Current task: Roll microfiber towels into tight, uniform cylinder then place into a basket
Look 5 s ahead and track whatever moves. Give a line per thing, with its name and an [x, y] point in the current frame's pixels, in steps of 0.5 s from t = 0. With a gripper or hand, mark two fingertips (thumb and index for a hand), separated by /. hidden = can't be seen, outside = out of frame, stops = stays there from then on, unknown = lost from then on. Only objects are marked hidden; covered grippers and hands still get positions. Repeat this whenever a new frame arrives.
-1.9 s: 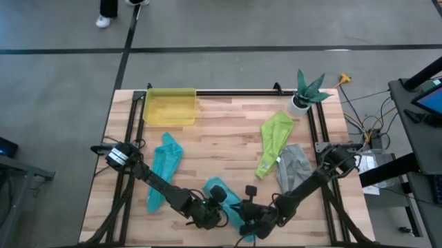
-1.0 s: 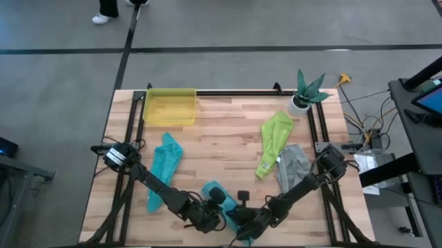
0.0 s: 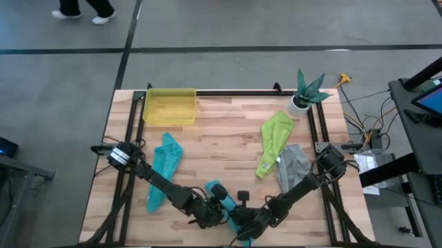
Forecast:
human hand on the left: outside outside outside outside outside [62, 28]/[59, 32] [58, 32]/[56, 37] [41, 58]/[40, 63] [30, 101]/[27, 107] [25, 151]/[20, 156] [19, 200]/[13, 206]
human hand on the right: outside outside outside outside outside outside [136, 21]/[142, 25] [116, 51]/[122, 52] [96, 83]/[102, 83] [83, 107]/[89, 106] [70, 130]/[76, 130]
robot's left gripper: [224, 206]/[224, 206] [224, 206]/[224, 206] [224, 206]/[224, 206] [225, 203]/[225, 203] [226, 202]/[226, 202] [225, 202]/[223, 206] [228, 197]/[224, 203] [227, 198]/[223, 204] [221, 205]/[218, 208] [222, 194]/[219, 197] [224, 194]/[222, 197]

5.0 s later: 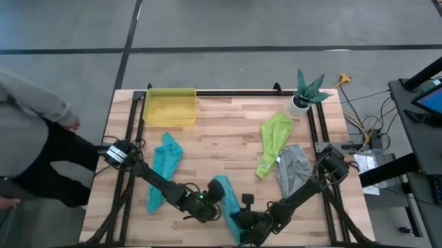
human hand on the left: [19, 200]/[13, 206] [21, 207]/[14, 213] [18, 211]/[11, 216] [16, 214]/[10, 219] [17, 214]/[11, 220] [19, 214]/[12, 220] [19, 214]/[12, 220] [19, 214]/[12, 220] [18, 214]/[11, 219] [18, 213]/[11, 218] [25, 202]/[18, 208]
human hand on the right: [70, 130]/[76, 130] [61, 138]/[68, 138] [59, 138]/[66, 138] [58, 140]/[64, 140] [57, 140]/[64, 140] [57, 141]/[64, 140] [57, 141]/[64, 140] [57, 140]/[64, 140] [57, 140]/[64, 139] [56, 140]/[63, 139] [54, 132]/[61, 132]
robot's left gripper: [224, 194]/[222, 197] [222, 197]/[222, 197] [219, 199]/[219, 199] [220, 199]/[220, 199] [219, 200]/[219, 200] [218, 201]/[215, 204] [218, 200]/[215, 204] [220, 207]/[216, 210] [222, 201]/[218, 204] [228, 203]/[224, 206] [231, 204]/[227, 207]
robot's right gripper: [231, 217]/[231, 216] [231, 217]/[231, 217] [228, 219]/[228, 218] [221, 216]/[221, 215] [224, 213]/[224, 213] [228, 209]/[228, 208] [225, 221]/[225, 221] stops

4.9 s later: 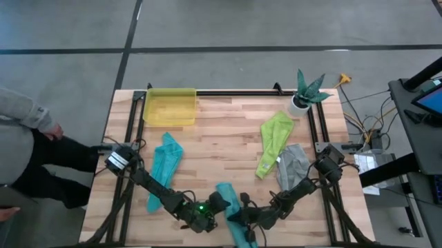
human hand on the left: [19, 209]/[12, 214] [45, 175]/[40, 185] outside outside outside outside outside outside outside outside outside
human hand on the right: [52, 140]/[59, 140] [63, 103]/[70, 103] [90, 106]/[95, 102] outside outside outside outside outside outside outside outside
robot's left gripper: [230, 203]/[226, 207] [229, 207]/[225, 210] [231, 205]/[226, 209] [228, 204]/[227, 205] [228, 205]/[227, 205] [228, 205]/[228, 205] [230, 205]/[230, 205] [223, 204]/[221, 206] [222, 210]/[219, 214] [228, 207]/[225, 211] [229, 206]/[226, 210]
robot's right gripper: [228, 219]/[227, 219] [227, 220]/[227, 219] [227, 220]/[227, 220] [226, 222]/[226, 222] [235, 218]/[235, 217] [235, 214]/[235, 214] [234, 214]/[234, 213] [232, 214]/[232, 214] [229, 211]/[229, 210] [226, 212]/[226, 212] [225, 213]/[225, 212]

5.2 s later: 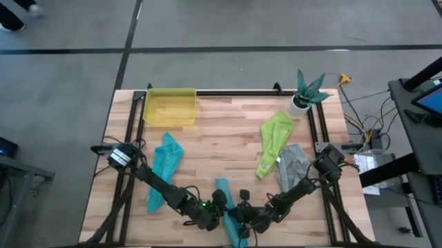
robot's right gripper: [225, 213]/[225, 212] [228, 216]/[228, 216] [230, 215]/[230, 213] [234, 222]/[234, 219] [241, 233]/[241, 231] [240, 231]/[240, 230] [241, 229]/[241, 228] [237, 231]/[237, 230] [239, 229]/[239, 228] stops

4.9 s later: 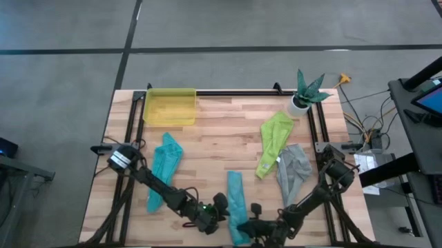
rolled teal towel: [237, 208] [238, 206] [238, 206] [240, 208] [240, 208] [242, 208] [245, 210] [248, 212] stops
robot's left gripper: [230, 213]/[227, 217] [233, 205]/[230, 208] [235, 208]/[232, 210] [236, 209]/[233, 211] [237, 210]/[234, 213] [238, 210]/[236, 212] [241, 213]/[241, 214] [241, 213]/[240, 213] [241, 213]/[240, 214] [241, 215]/[241, 216] [242, 217]/[241, 218]
robot's right gripper: [237, 226]/[237, 225] [236, 227]/[236, 226] [235, 226]/[235, 226] [233, 229]/[233, 228] [233, 229]/[233, 228] [233, 229]/[233, 228] [233, 230]/[233, 229] [239, 230]/[239, 229] [257, 219]/[257, 218] [253, 214]/[253, 213] [250, 211]/[251, 210]

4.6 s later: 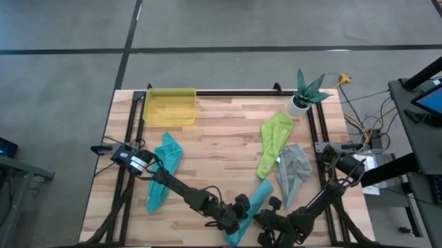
rolled teal towel: [248, 212] [248, 212] [247, 213] [247, 213] [247, 214] [246, 214] [246, 215] [246, 216] [243, 212] [236, 201] [227, 186]
robot's left gripper: [241, 216]/[241, 216] [242, 217]/[241, 218] [241, 217]/[241, 218] [241, 217]/[240, 218] [240, 217]/[239, 218] [240, 217]/[239, 217] [241, 217]/[240, 217] [241, 216]/[241, 216] [238, 202]/[238, 202] [216, 176]/[216, 177] [189, 153]/[190, 154]
robot's right gripper: [253, 214]/[253, 213] [250, 210]/[250, 210] [256, 209]/[256, 208] [254, 213]/[252, 207] [254, 215]/[246, 203] [248, 210]/[241, 199] [247, 209]/[242, 197] [249, 212]/[246, 206] [248, 210]/[248, 209] [245, 201]/[245, 201] [229, 181]/[229, 181]

